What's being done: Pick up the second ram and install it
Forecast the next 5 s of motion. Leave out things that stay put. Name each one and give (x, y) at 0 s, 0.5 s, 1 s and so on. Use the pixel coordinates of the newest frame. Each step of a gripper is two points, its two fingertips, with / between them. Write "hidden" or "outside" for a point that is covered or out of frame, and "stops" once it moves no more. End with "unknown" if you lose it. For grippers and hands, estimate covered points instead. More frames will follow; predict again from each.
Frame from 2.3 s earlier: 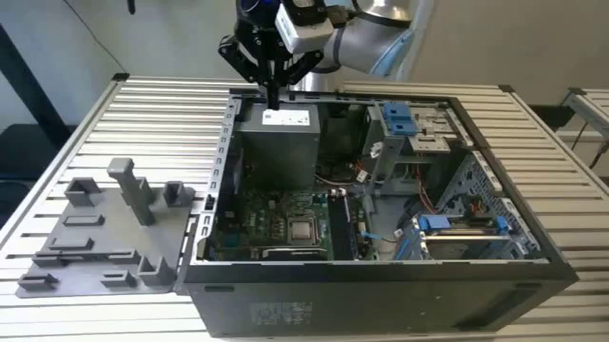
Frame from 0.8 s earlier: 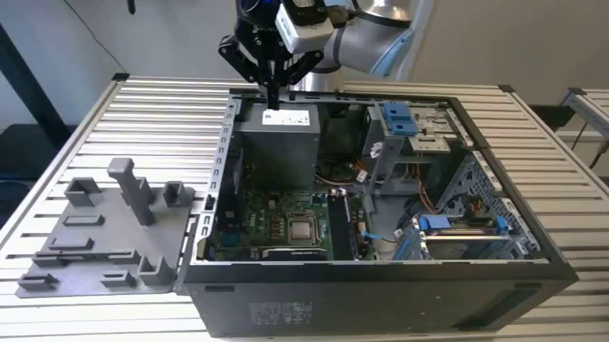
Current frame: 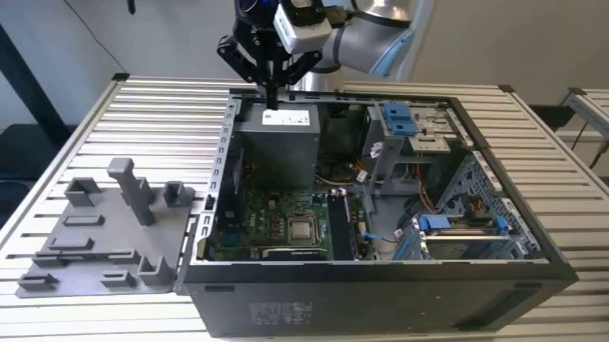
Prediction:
gripper: (273, 106)/(272, 106) (266, 106)/(265, 106) (259, 106)/(258, 106) (252, 107)/(251, 107) (242, 107)/(242, 107) (232, 108)/(232, 108) (220, 109)/(219, 109) (207, 110)/(207, 110) (195, 110)/(195, 110) (182, 111)/(182, 111) (170, 112)/(170, 112)

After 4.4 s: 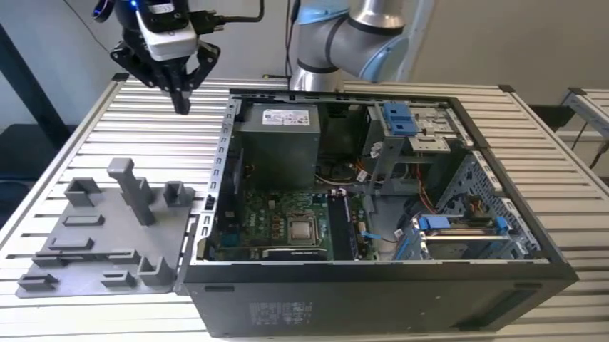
gripper: (185, 111)/(184, 111) (172, 112)/(172, 112) (161, 113)/(161, 113) (148, 114)/(147, 114) (133, 114)/(133, 114) (118, 115)/(118, 115) (104, 115)/(104, 115) (92, 116)/(91, 116) (83, 116)/(82, 116) (76, 116)/(76, 116) (76, 116)/(76, 116)

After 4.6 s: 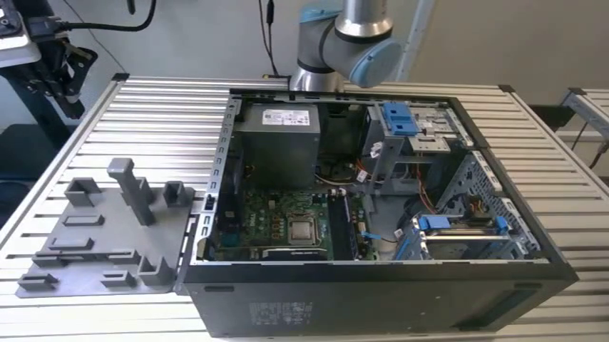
gripper: (76, 116)/(75, 116) (76, 117)/(75, 117) (73, 122)/(72, 122) (67, 131)/(67, 131) (62, 141)/(62, 141) (57, 151)/(56, 151) (49, 165)/(49, 165) (45, 174)/(44, 174) stops

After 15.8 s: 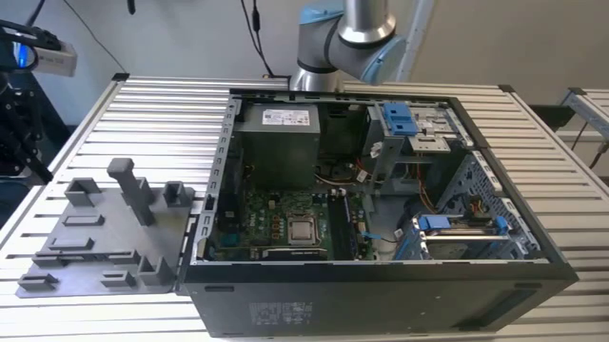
gripper: (42, 185)/(42, 185) (42, 185)/(42, 185) (45, 180)/(40, 189) (47, 174)/(37, 195) (47, 173)/(35, 197) (49, 177)/(37, 202) (53, 182)/(41, 206) (56, 186)/(45, 211) (60, 191)/(49, 215) (64, 195)/(53, 219) (67, 198)/(57, 222)

